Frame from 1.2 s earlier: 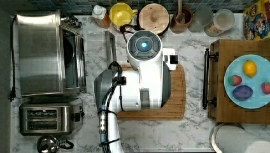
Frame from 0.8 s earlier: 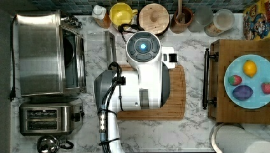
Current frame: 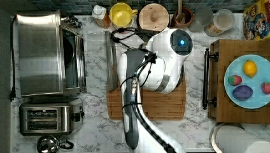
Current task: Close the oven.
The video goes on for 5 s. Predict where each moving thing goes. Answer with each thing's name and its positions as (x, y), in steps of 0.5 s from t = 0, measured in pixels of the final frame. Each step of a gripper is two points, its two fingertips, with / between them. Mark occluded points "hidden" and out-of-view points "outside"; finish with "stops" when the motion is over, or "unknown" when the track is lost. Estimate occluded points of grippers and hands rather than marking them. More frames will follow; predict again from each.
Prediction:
glass toaster oven door: (98, 61) (98, 61) (98, 61) (98, 61) (98, 61) (98, 61) (98, 61) (96, 60) (89, 59) (79, 59) (71, 60)
robot gripper: (134, 49)/(133, 67) (127, 50)/(126, 67) (119, 50)/(119, 68) (115, 51)/(115, 68) (112, 50)/(112, 67) (111, 49)/(111, 66) (110, 49)/(110, 66) (106, 48)/(106, 65) (95, 46)/(97, 64) (82, 50)/(83, 67) (75, 57)/(70, 74)

